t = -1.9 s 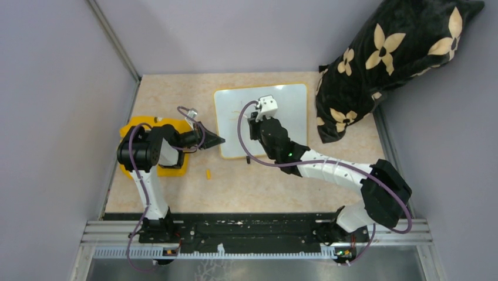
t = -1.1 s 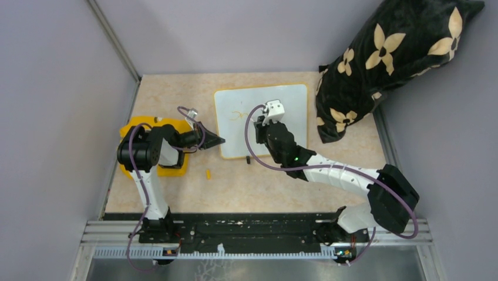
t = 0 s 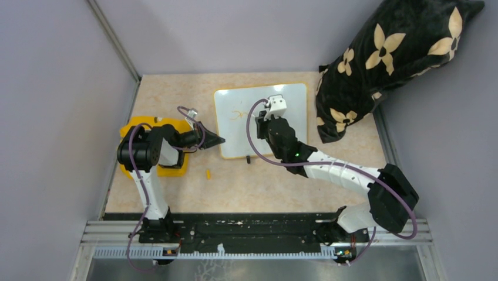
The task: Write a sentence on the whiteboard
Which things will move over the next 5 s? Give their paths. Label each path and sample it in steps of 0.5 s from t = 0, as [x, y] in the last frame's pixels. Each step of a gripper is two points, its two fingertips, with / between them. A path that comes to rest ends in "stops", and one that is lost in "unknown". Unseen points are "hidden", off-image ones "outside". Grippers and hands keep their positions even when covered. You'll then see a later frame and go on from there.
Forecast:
robot's right gripper: [258, 117]/[260, 117] [260, 117]/[262, 116] [264, 121]/[266, 121] [267, 122]/[269, 122] [270, 114]/[272, 114] [268, 115]/[270, 115] [265, 116]/[267, 115] stops

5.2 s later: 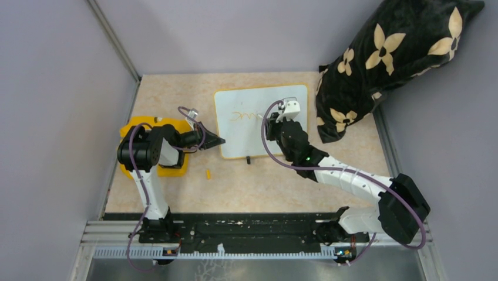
robot's right gripper: [266, 119]/[268, 118] [265, 119]/[267, 118] [267, 121]/[268, 121] [269, 119]/[271, 119] [266, 111]/[268, 110] [266, 108]/[268, 108] [268, 114]/[270, 113] [271, 119]/[273, 119] stops

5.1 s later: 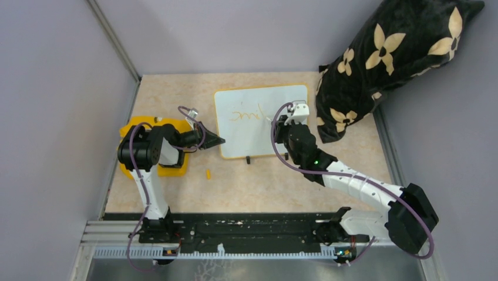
white marker pen: [275, 123] [276, 121] [277, 117] [279, 114] [277, 117] [279, 122] [283, 122] stops
robot's right gripper: [274, 121]/[276, 121] [274, 119]/[276, 119] [278, 116]/[280, 116] [278, 112]/[280, 112] [275, 114]/[276, 114] [277, 121]/[279, 120] [283, 121]/[285, 121] [286, 120]/[288, 120] [285, 121]/[287, 121] [285, 122]/[287, 122] [282, 124]/[283, 124]

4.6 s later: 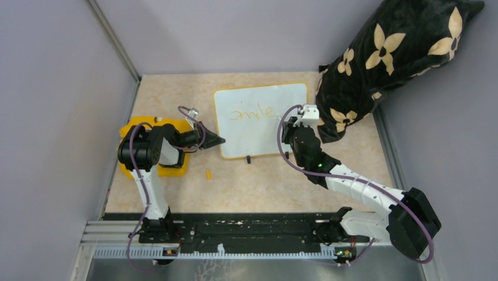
white marker pen: [286, 123] [285, 125] [285, 130] [278, 141] [271, 144] [260, 145] stops
robot's right gripper: [285, 122]/[287, 122] [282, 125]/[284, 125] [291, 124]/[293, 124] [276, 140]/[278, 139] [272, 142]/[274, 141] [254, 145]/[256, 144] [255, 144]/[257, 144] stops

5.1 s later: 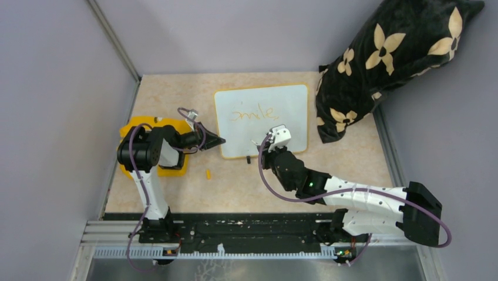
white marker pen: [261, 147] [260, 148] [254, 148] [244, 148] [240, 144] [239, 143] [238, 143] [238, 144] [242, 147] [242, 148] [245, 145]
robot's right gripper: [259, 145]/[261, 145] [259, 145]/[260, 144] [251, 145]/[253, 145] [243, 146]/[244, 145] [241, 142]/[243, 141] [243, 142]/[245, 142] [240, 143]/[242, 142] [241, 145]/[243, 145] [246, 148]/[247, 148] stops

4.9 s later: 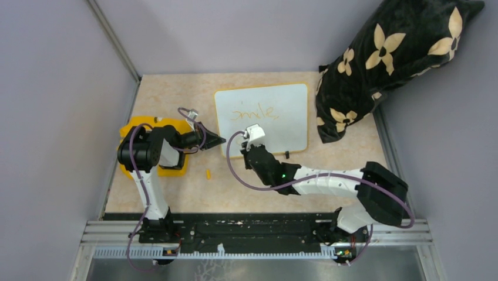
white marker pen: [244, 146] [252, 141] [251, 141] [251, 141] [251, 143] [254, 149] [259, 150] [253, 147] [249, 145] [250, 145] [260, 146]
robot's right gripper: [244, 149]/[246, 148] [251, 138]/[253, 138] [249, 139]/[250, 139] [250, 139]/[252, 138] [250, 141]/[252, 141] [253, 148]/[254, 147] [258, 150]/[260, 149] [251, 147]/[253, 146] [247, 145]/[249, 144] [249, 144]/[251, 143] [258, 145]/[260, 144]

